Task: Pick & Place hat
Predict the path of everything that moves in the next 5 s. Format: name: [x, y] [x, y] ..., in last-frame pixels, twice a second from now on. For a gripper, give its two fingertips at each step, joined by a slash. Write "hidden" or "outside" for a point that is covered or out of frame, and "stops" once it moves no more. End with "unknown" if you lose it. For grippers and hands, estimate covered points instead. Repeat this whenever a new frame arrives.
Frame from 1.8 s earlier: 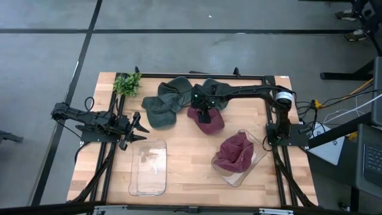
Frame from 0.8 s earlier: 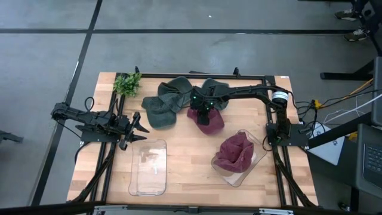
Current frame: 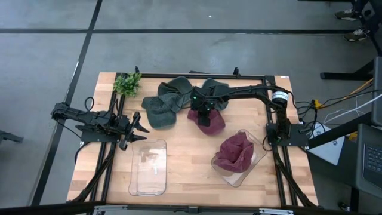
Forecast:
maroon cap: [207, 119] [206, 118] [201, 116] [201, 112] [202, 110] [203, 121] [203, 127] [217, 128] [231, 130] [245, 132] [258, 134]
dark green cap: [213, 96] [213, 96] [209, 96] [209, 97] [210, 100] [210, 109] [209, 113] stops
robot's right gripper: [199, 116]/[199, 116] [198, 114]/[198, 113] [196, 110]/[196, 110] [197, 105]/[197, 105] [199, 101]/[199, 100] [200, 113]/[200, 113] [199, 122]/[198, 122] [214, 125]/[213, 124] [237, 130]/[237, 130] [248, 130]/[248, 129] [255, 133]/[255, 132]

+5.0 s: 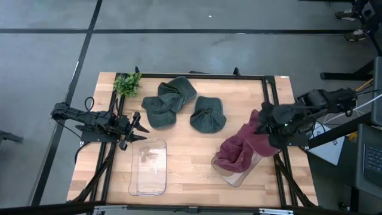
maroon cap: [258, 134] [258, 144] [253, 150] [244, 148] [238, 143] [241, 143] [247, 147] [244, 148] [237, 147] [236, 146] [232, 147]
robot's right gripper: [255, 133]/[255, 132] [255, 139]/[255, 138] [253, 151]/[253, 150] [238, 147]/[238, 147] [234, 136]/[234, 135] [239, 139]/[239, 138] [247, 148]/[247, 147] [244, 154]/[244, 153] [237, 155]/[237, 154] [236, 151]/[236, 150] [232, 155]/[232, 155]

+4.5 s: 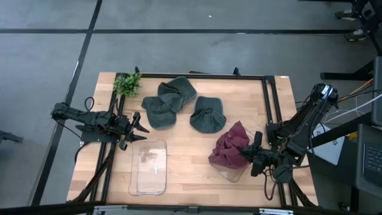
maroon cap: [236, 146] [232, 147] [230, 149] [230, 151] [230, 152] [230, 152] [230, 152] [230, 152] [230, 152] [230, 152] [237, 146]
robot's right gripper: [236, 151]/[236, 150] [232, 155]/[232, 155] [234, 162]/[234, 162] [235, 167]/[235, 165] [236, 169]/[235, 162] [237, 172]/[235, 162] [241, 173]/[238, 162] [247, 184]/[241, 173] [237, 191]/[237, 190] [217, 188]/[217, 187] [227, 176]/[227, 176]

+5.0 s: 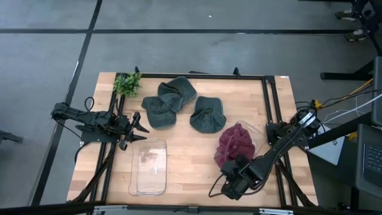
maroon cap: [237, 146] [247, 142] [254, 135] [256, 130] [257, 128] stops
pile of maroon caps: [234, 145] [241, 140] [247, 134] stops
clear plastic bin: [241, 149] [248, 142] [254, 135] [253, 131] stops
robot's right gripper: [227, 176]/[227, 176] [247, 175]/[247, 175] [261, 159]/[261, 159] [261, 146]/[261, 146] [261, 150]/[261, 150] [268, 165]/[268, 165] [287, 172]/[286, 172] [283, 171]/[283, 171] [269, 169]/[269, 169] [270, 171]/[270, 171] [273, 174]/[273, 173]

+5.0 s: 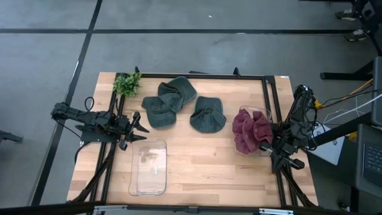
robot's left gripper: [150, 133]/[147, 138] [150, 133]/[147, 138] [149, 131]/[147, 136] [148, 134]/[144, 137] [149, 127]/[147, 132] [156, 122]/[156, 128] [159, 115]/[159, 121] [158, 107]/[159, 112] [161, 108]/[161, 113] [160, 109]/[161, 111] [160, 112]/[160, 112]

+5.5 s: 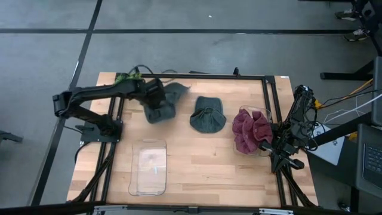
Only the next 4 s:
dark green cap: [158, 107] [165, 108] [167, 111] [164, 116] [148, 130] [126, 141] [122, 147] [130, 151] [139, 156]
dark green cap: [171, 94] [175, 94] [178, 96] [180, 99] stops
robot's left gripper: [160, 107]/[160, 107] [168, 103]/[168, 104] [169, 109]/[169, 109] [165, 111]/[165, 111] [147, 125]/[147, 125] [124, 137]/[124, 137] [121, 147]/[121, 147] [132, 156]/[132, 156] [144, 154]/[145, 154]

